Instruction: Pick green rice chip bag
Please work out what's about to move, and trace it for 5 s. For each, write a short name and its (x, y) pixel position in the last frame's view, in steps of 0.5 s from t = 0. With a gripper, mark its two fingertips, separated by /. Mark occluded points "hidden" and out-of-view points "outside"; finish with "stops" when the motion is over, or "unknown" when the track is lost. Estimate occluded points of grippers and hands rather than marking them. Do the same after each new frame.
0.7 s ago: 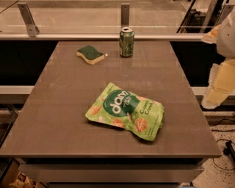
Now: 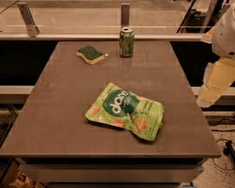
robot gripper: (203, 105)/(202, 39) (193, 108)/(196, 46) (182, 113)/(187, 53) (170, 119)/(177, 61) (159, 126)/(166, 70) (147, 132)/(155, 78) (135, 135)/(144, 83) (129, 135)/(138, 85) (130, 133)/(137, 90) (132, 128)/(138, 99) (134, 124)/(137, 106)

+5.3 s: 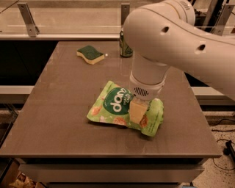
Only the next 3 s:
green rice chip bag: (127, 109) (127, 110) (127, 108) (127, 102) (127, 96) (124, 90) (120, 83)
robot gripper: (134, 123)/(137, 110) (135, 122)/(137, 110) (135, 117)/(137, 106) (136, 111)/(138, 100) (136, 105)/(138, 94) (134, 99)/(136, 88) (130, 92)/(133, 81)

